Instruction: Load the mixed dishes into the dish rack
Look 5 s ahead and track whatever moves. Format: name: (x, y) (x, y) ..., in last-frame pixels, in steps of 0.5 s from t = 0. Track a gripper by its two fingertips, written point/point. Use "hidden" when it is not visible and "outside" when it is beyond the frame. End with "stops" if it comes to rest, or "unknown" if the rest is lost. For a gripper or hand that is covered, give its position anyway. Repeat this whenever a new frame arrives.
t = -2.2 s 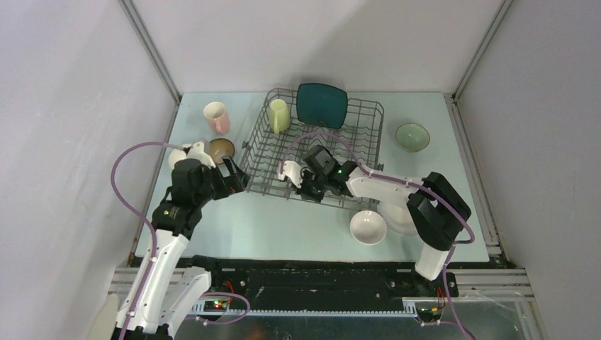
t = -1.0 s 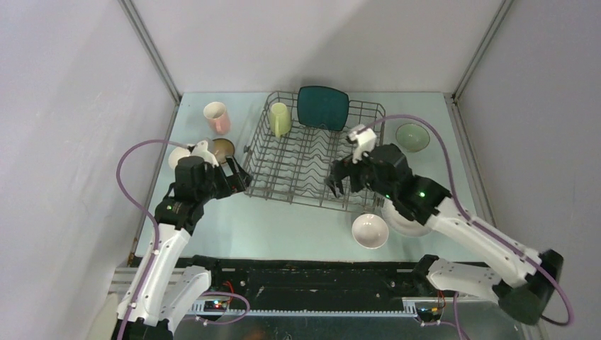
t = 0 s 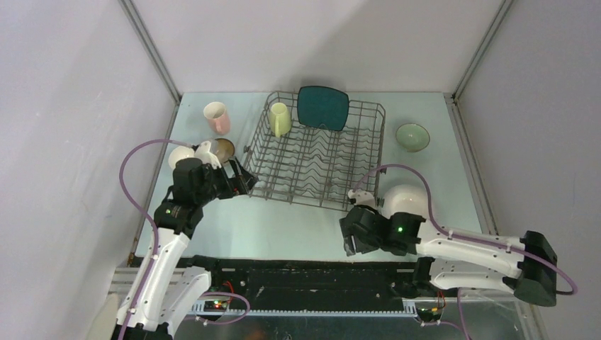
small white bowl: hidden (366, 233) (344, 234) (315, 204) (327, 163) (334, 141) (326, 144) (317, 143) (313, 146) (311, 147) (302, 153)
robot's left gripper: (234, 182)/(256, 178) (235, 182)/(257, 178) (236, 182)/(257, 178) (240, 183)/(261, 181) (254, 176)/(276, 181) (270, 166)/(293, 180) (292, 154)/(315, 174) (298, 146)/(320, 168) (304, 144)/(323, 165) (307, 149)/(320, 165) (295, 156)/(309, 169)
robot's right gripper: (346, 247)/(365, 241) (350, 242)/(353, 242) (328, 243)/(328, 243) (302, 205)/(302, 205) (320, 150)/(320, 150) (333, 135)/(333, 135) (326, 137)/(326, 137) (320, 137)/(320, 137) (315, 140)/(315, 140) (314, 140)/(315, 142) (315, 149)/(325, 156)

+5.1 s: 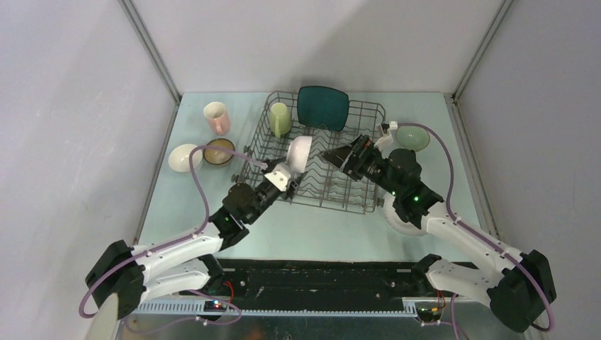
small white bowl: (300, 154) (285, 137) (285, 134) (279, 141) (278, 146) stops
robot's left gripper: (291, 157)/(305, 169) (276, 143)/(292, 152) (279, 132)/(290, 144) (275, 135)/(281, 149) (270, 142)/(276, 155) (269, 139)/(276, 154) (268, 144)/(279, 165) (252, 127)/(277, 136) (206, 136)/(229, 126) (205, 134)/(220, 127) (209, 126)/(224, 119)
robot's right gripper: (320, 153)/(331, 160) (342, 167)/(359, 172) (350, 172)/(369, 175) (353, 172)/(373, 175) stops

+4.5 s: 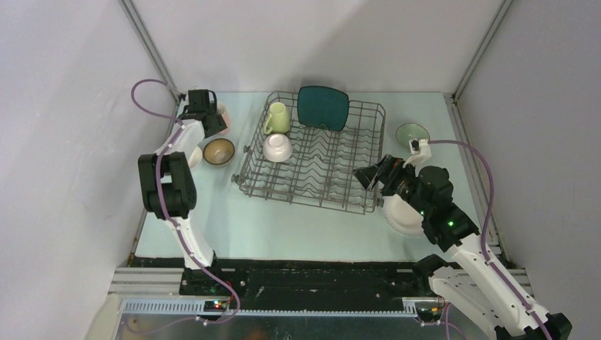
pink mug: (217, 117) (217, 117) (216, 116) (212, 116) (224, 94) (277, 119) (298, 127) (314, 129) (319, 130) (321, 131) (326, 133)
robot's left gripper: (205, 135)/(220, 127) (209, 126)/(224, 119) (219, 124)/(221, 123) (212, 125)/(214, 124) (229, 103)/(230, 102) (275, 136)/(276, 136) (297, 150)/(298, 150) (310, 145)/(310, 145) (312, 147)/(311, 147) (315, 149)/(315, 149) (317, 150)/(315, 147)
robot's right gripper: (354, 170)/(374, 172) (353, 169)/(372, 171) (353, 168)/(373, 170) (352, 168)/(371, 170) (350, 168)/(369, 170) (350, 168)/(368, 164) (343, 167)/(356, 163) (339, 148)/(345, 150) (337, 134)/(341, 138) stops

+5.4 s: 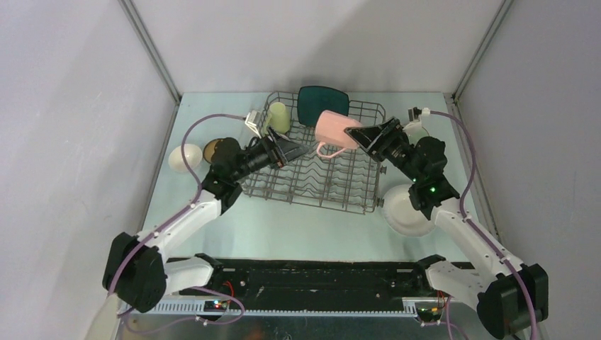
pink mug: (338, 131) (354, 128) (364, 129) (364, 135) stops
robot's left gripper: (304, 152)/(311, 147) (265, 156)/(285, 152) (244, 167)/(266, 161) (244, 174)/(267, 168) (243, 175)/(265, 169) (242, 175)/(265, 169) (241, 176)/(264, 169) (243, 176)/(266, 170) (249, 177)/(270, 171) stops
robot's right gripper: (348, 130)/(354, 136) (359, 119)/(375, 127) (361, 118)/(380, 121) (359, 126)/(378, 127) (361, 128)/(380, 128) (357, 126)/(382, 126) (360, 110)/(387, 111) (383, 114)/(411, 120) (423, 138)/(435, 154) (417, 139)/(425, 155) (418, 151)/(418, 151)

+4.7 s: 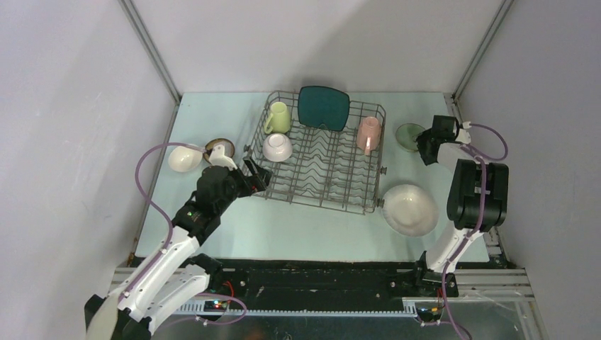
pale green bowl: (412, 137) (412, 139) (409, 125) (352, 148) (325, 177) (318, 177) (314, 176) (304, 178) (300, 171) (304, 166) (309, 165)
robot's left gripper: (249, 177)/(270, 171) (252, 178)/(273, 173) (262, 179)/(284, 179) (258, 171)/(283, 173) (264, 173)/(287, 175) (272, 174)/(295, 177) (287, 172)/(300, 174) (296, 176)/(296, 176) (296, 168)/(296, 168) (303, 163)/(303, 163) (300, 164)/(306, 164)
robot's right gripper: (417, 141)/(423, 155) (419, 153)/(420, 153) (426, 132)/(426, 132) (365, 155)/(366, 155) (343, 176)/(344, 176) (336, 175)/(336, 175) (332, 175)/(332, 175) (305, 175)/(329, 171) (313, 172)/(328, 168) (311, 172)/(318, 168) (314, 171)/(322, 169)

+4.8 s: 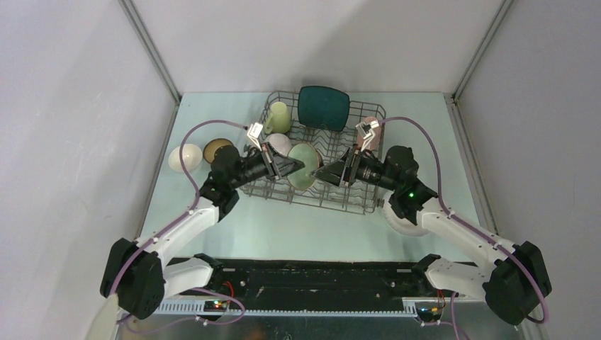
pale green bowl: (304, 166) (321, 163) (340, 156) (352, 163) (354, 168) stops
robot's left gripper: (303, 164)/(303, 164) (292, 164)/(304, 165) (281, 164)/(296, 165) (266, 169)/(283, 168) (261, 172)/(279, 170) (259, 174)/(278, 172) (259, 175)/(277, 173) (260, 173)/(278, 173) (262, 180)/(280, 180) (265, 183)/(283, 184) (265, 183)/(282, 185)
robot's right gripper: (312, 172)/(319, 168) (324, 167)/(336, 167) (330, 159)/(351, 151) (344, 161)/(361, 150) (349, 170)/(364, 159) (347, 179)/(367, 164) (332, 161)/(358, 151) (375, 153)/(404, 156) (427, 195)/(443, 213) (418, 209)/(437, 232) (408, 221)/(422, 245)

